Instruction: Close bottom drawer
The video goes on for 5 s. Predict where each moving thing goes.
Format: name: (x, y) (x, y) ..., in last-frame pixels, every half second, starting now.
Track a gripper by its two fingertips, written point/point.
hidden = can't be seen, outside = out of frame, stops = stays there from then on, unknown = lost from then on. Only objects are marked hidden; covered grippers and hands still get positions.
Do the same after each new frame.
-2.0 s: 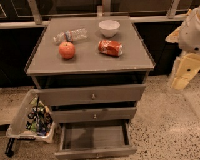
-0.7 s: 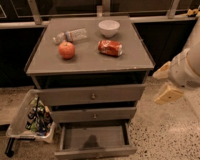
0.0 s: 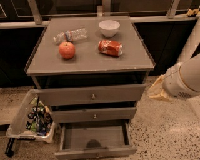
robot gripper with yellow fingers: (148, 92)/(149, 97) (146, 95)/(146, 101) (142, 102)/(141, 106) (136, 109)/(136, 113) (130, 117)/(130, 120) (126, 124)/(125, 127) (123, 133)/(122, 135) (122, 140)/(121, 142) (121, 141)/(121, 143) (121, 142)/(121, 144) (121, 144)/(121, 146)

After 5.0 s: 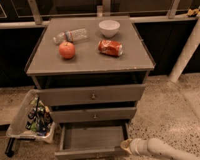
gray wooden drawer: (96, 140) (96, 140) (96, 140) (96, 140) (96, 140) (96, 140) (96, 140) (96, 140) (96, 140) (96, 138) (95, 136)
robot gripper with yellow fingers: (121, 144)/(121, 146) (120, 145)/(120, 146) (118, 146)/(117, 148) (117, 147)/(116, 150) (117, 149)/(116, 151) (115, 153)/(115, 155) (116, 154)/(115, 156) (117, 154)/(116, 157) (117, 154)/(116, 157) (116, 150)/(116, 158) (116, 146)/(117, 159)

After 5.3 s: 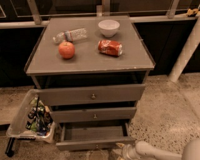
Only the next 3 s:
gray wooden drawer: (95, 134) (95, 132) (95, 130) (95, 127) stops
robot gripper with yellow fingers: (116, 144)/(117, 159) (115, 140)/(115, 151) (113, 137)/(113, 143) (112, 135)/(112, 137) (112, 135)/(112, 137) (112, 135)/(112, 137) (113, 130)/(111, 143)

